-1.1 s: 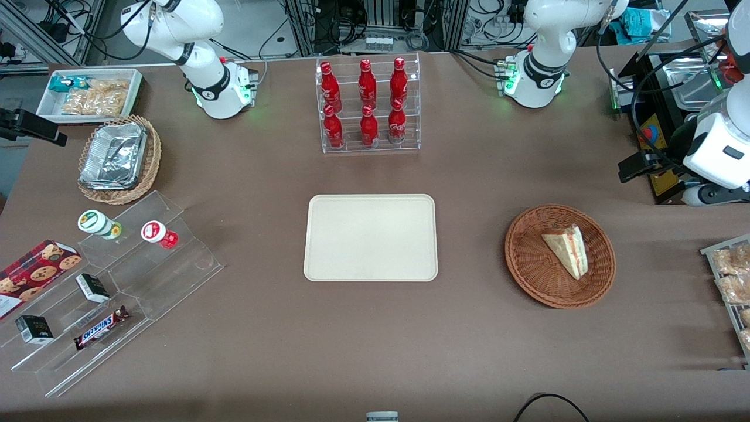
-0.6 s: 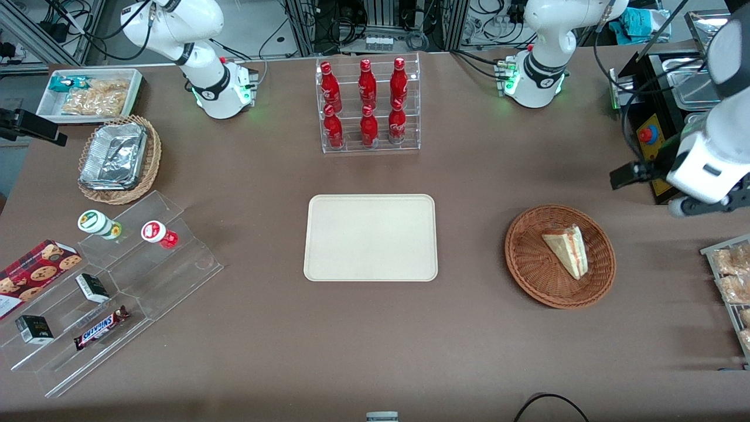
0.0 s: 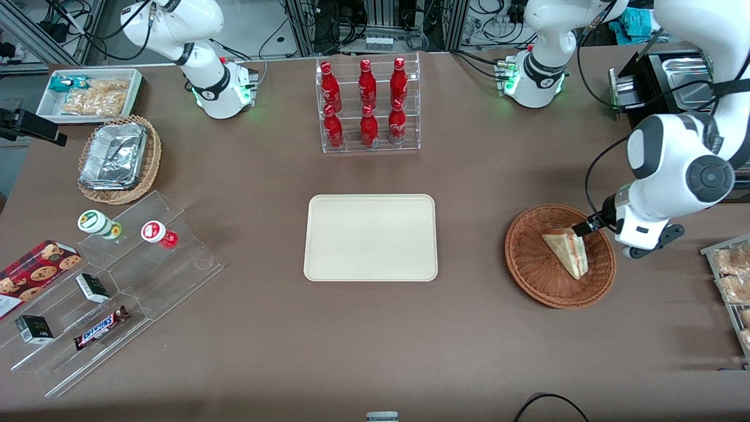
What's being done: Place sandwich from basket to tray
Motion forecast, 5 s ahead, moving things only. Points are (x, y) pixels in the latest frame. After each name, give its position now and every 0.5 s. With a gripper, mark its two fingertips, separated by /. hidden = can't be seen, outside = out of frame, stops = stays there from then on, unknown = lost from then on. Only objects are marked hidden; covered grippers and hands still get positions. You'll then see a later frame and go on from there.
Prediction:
triangular sandwich: (567, 250) (567, 250) (566, 251) (565, 254) (549, 254) (468, 244) (404, 236) (385, 235) stops
gripper: (577, 229)/(607, 213) (571, 241)/(597, 222) (559, 250)/(583, 232) (560, 244)/(571, 236) (553, 241)/(561, 237) (471, 220)/(480, 218) (395, 217)/(402, 216) (377, 219)/(392, 216) (372, 232)/(404, 226) (413, 243)/(449, 230) (518, 243)/(558, 228)

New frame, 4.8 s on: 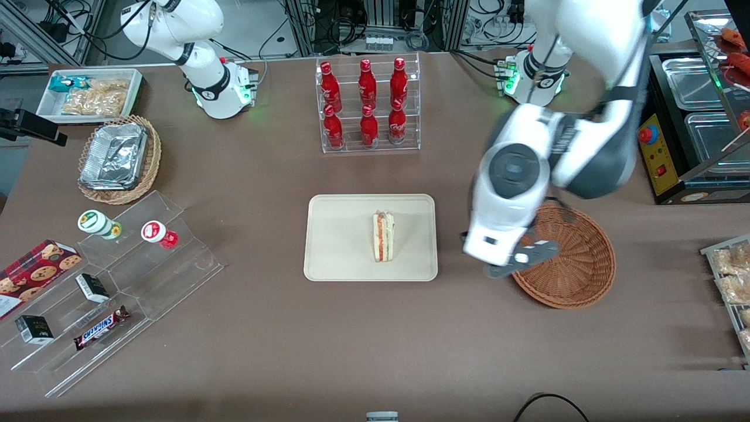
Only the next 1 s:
gripper: (478, 248)/(517, 232) (581, 229)/(624, 216) (615, 196)/(659, 184)

